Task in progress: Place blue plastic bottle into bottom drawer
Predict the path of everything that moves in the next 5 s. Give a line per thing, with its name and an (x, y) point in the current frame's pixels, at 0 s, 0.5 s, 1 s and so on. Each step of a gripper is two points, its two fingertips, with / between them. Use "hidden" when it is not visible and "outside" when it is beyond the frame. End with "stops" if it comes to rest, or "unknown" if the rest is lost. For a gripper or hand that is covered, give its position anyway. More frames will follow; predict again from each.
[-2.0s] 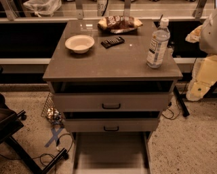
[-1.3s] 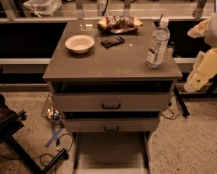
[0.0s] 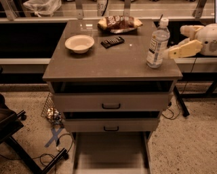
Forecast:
clear plastic bottle with blue label: (158, 45) (158, 45) (158, 45) (157, 45) (156, 45) (156, 42) (156, 38) (164, 47) (185, 69) (192, 88) (171, 102)
robot gripper with yellow fingers: (164, 55)/(181, 30) (157, 58)/(177, 33) (152, 56)/(171, 34) (150, 51)/(165, 34) (147, 46)/(159, 33) (147, 43)/(159, 30) (147, 39)/(159, 26) (153, 51)/(167, 33) (173, 74)/(185, 54) (180, 94)/(189, 73) (160, 108)/(168, 89)

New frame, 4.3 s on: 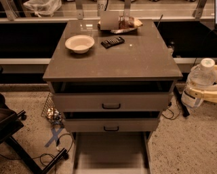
clear plastic bottle with blue label: (199, 84) (178, 97) (157, 111) (139, 123) (129, 132) (119, 141) (113, 145) (108, 147) (103, 149) (102, 151) (101, 153)
robot gripper with yellow fingers: (187, 89)/(196, 68) (166, 103)/(175, 83) (146, 117)/(154, 99) (129, 129)/(137, 112) (121, 137)/(127, 122) (113, 146)/(117, 131) (107, 150)/(110, 136) (103, 152)/(106, 138) (98, 154)/(101, 141) (97, 155)/(100, 143) (96, 157)/(98, 145)

